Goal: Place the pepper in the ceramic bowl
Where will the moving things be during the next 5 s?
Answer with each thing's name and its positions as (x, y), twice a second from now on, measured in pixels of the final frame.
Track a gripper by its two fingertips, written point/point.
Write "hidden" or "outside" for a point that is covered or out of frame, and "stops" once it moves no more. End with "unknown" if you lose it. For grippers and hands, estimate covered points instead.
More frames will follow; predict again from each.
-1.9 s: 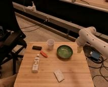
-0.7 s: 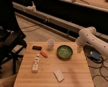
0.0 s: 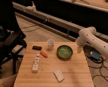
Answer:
robot's right gripper: (78, 53)/(76, 43) (77, 51)/(74, 41) (69, 51)/(63, 42) (62, 54)/(53, 46) (62, 54)/(53, 46) (56, 53)/(47, 46) (50, 53)/(41, 47) (47, 54)/(38, 47) (47, 54)/(39, 47) (47, 58)/(42, 49) (46, 58)/(43, 49)

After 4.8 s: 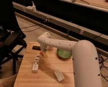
red pepper: (44, 54) (44, 54) (44, 54) (44, 54) (44, 54) (43, 54) (43, 53) (42, 50) (47, 48) (54, 46) (60, 44)
clear plastic cup: (51, 44) (51, 44) (51, 44) (51, 44) (51, 44) (51, 44) (51, 44) (51, 44) (51, 44) (52, 42) (53, 42)
robot's right gripper: (46, 58)/(43, 49) (45, 59)/(43, 50) (44, 59)/(42, 51) (42, 57)/(39, 49) (44, 56)/(41, 48) (46, 56)/(44, 48) (46, 53)/(45, 51) (45, 50)/(45, 49) (49, 47)/(48, 46) (57, 46)/(57, 45) (63, 45)/(63, 45)

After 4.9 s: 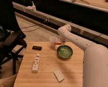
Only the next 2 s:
red pepper: (59, 44) (62, 45) (64, 47) (63, 48) (63, 48)
robot's right gripper: (63, 45)/(62, 44) (66, 46)/(66, 46) (67, 49)/(67, 48) (67, 50)/(67, 49) (67, 53)/(66, 47)

